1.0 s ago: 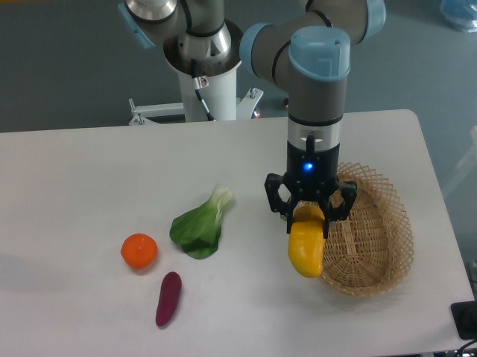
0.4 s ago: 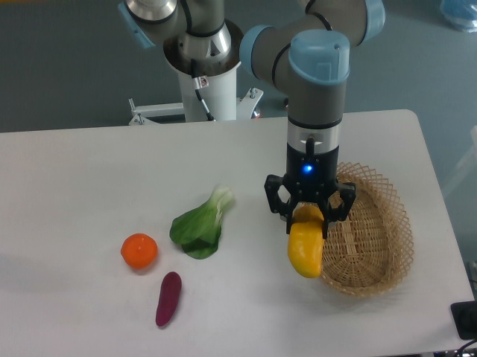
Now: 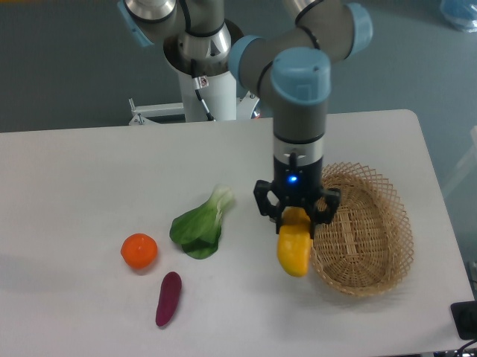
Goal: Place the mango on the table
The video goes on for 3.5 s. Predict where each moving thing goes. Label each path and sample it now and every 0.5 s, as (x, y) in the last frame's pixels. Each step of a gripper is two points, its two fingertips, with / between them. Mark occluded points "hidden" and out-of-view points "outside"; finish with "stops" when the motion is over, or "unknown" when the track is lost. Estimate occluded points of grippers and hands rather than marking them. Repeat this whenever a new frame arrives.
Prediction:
yellow mango: (294, 241) (226, 224) (170, 202) (162, 201) (163, 204) stops
gripper: (304, 237)/(279, 234) (236, 215)/(216, 209) (184, 198)/(168, 188) (172, 202)/(157, 191) (178, 208)/(149, 187) (186, 219)/(154, 199) (244, 211)/(206, 189) (278, 203)/(238, 181)

